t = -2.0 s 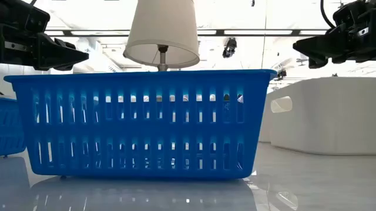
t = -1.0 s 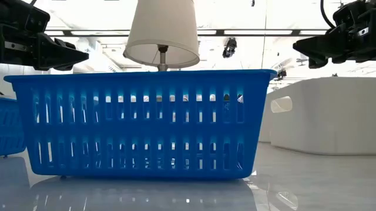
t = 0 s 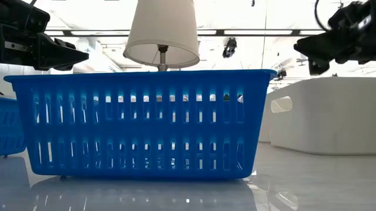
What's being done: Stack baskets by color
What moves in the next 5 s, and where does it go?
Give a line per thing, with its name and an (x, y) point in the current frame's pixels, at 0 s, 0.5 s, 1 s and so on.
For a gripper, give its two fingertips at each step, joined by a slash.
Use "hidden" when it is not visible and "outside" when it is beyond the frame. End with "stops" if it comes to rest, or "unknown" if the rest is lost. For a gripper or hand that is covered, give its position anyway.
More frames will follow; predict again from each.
robot's left gripper: (84, 61)/(84, 61) (85, 4)/(85, 4) outside outside (94, 10)/(94, 10) (96, 12)/(96, 12) (96, 12)/(96, 12) (95, 8)/(95, 8) (95, 12)/(95, 12) (99, 11)/(99, 11) (99, 11)/(99, 11)
robot's right gripper: (299, 54)/(297, 57) (297, 49)/(295, 52) (296, 48)/(294, 52) (295, 22)/(293, 26) (277, 22)/(276, 25) (263, 29)/(261, 31) (238, 22)/(236, 25) (208, 33)/(207, 35) (212, 29)/(209, 32) (182, 38)/(180, 40) (167, 64)/(163, 70)

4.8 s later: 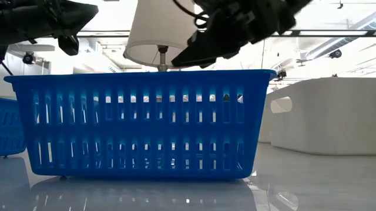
clear plastic basket: hidden hidden hidden hidden hidden (189, 47) (216, 45) (238, 59) (236, 76) (227, 87) hidden
robot's right gripper: (174, 59)/(170, 63) (158, 77)/(155, 84) (158, 90)/(158, 95) (160, 110)/(160, 112) (160, 104)/(160, 104) (174, 53)/(174, 53) (219, 14)/(219, 14) (241, 43)/(241, 43) (230, 60)/(230, 60) (222, 67)/(222, 67) (212, 80)/(212, 80)

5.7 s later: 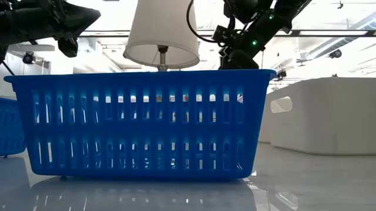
robot's left gripper: (101, 15)/(101, 15) (101, 15)/(101, 15) (101, 15)/(101, 15) (101, 15)/(101, 15) (101, 15)/(101, 15) (106, 16)/(106, 16) (119, 17)/(119, 17) (121, 18)/(121, 18) (123, 15)/(123, 15) outside outside
robot's right gripper: (210, 85)/(210, 85) (211, 85)/(211, 84) (219, 63)/(219, 62) (213, 84)/(213, 84) (212, 91)/(212, 90) (229, 58)/(227, 59) (246, 39)/(242, 42) (249, 38)/(244, 41) (239, 36)/(233, 41) (231, 12)/(220, 24) (206, 42)/(195, 53)

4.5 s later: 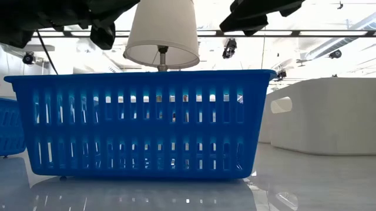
blue slotted basket: (141, 123) (141, 123) (141, 123) (146, 123) (150, 124) (167, 110) (202, 74) (237, 39) (255, 65) (273, 91) (283, 107)
robot's right gripper: (231, 12)/(219, 24) (204, 45)/(194, 55) (165, 52)/(161, 61) (153, 109)/(154, 106) (146, 121)/(146, 118) (142, 110)/(142, 110) (181, 28)/(181, 28) (242, 34)/(242, 34) (286, 58)/(286, 58) (291, 80)/(291, 80) (287, 95)/(288, 95)

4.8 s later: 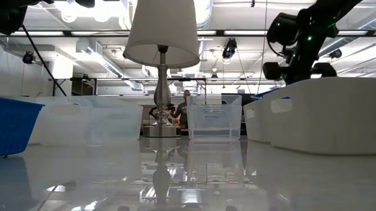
robot's left gripper: outside outside outside outside outside outside outside outside outside (128, 3)/(128, 3) (151, 37)/(151, 37)
robot's right gripper: (287, 92)/(288, 92) (284, 99)/(290, 99) (282, 92)/(290, 92) (283, 89)/(284, 89) (284, 102)/(284, 102) (270, 90)/(270, 90) (270, 113)/(270, 113) (259, 82)/(259, 82) (260, 73)/(260, 73) (259, 30)/(259, 30) (271, 20)/(271, 20)

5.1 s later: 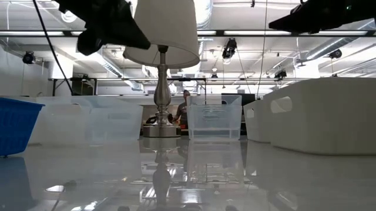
clear plastic basket: (89, 122) (89, 122) (89, 122) (91, 122) (98, 120) (126, 72) (195, 36) (200, 58) (203, 73) (201, 77) (201, 80)
robot's left gripper: (148, 46)/(148, 46) (131, 77)/(131, 77) (127, 89)/(128, 89) (118, 108)/(130, 109) (126, 112)/(127, 112) (142, 59)/(142, 59) (207, 22)/(207, 22) (207, 41)/(207, 41) (215, 57)/(215, 57) (213, 60)/(215, 60) (212, 59)/(218, 57)
robot's right gripper: (271, 22)/(271, 22) (272, 24)/(272, 24) (272, 25)/(272, 25) (272, 26)/(272, 26) (272, 26)/(272, 26) (272, 28)/(272, 28) (273, 29)/(273, 29) stops

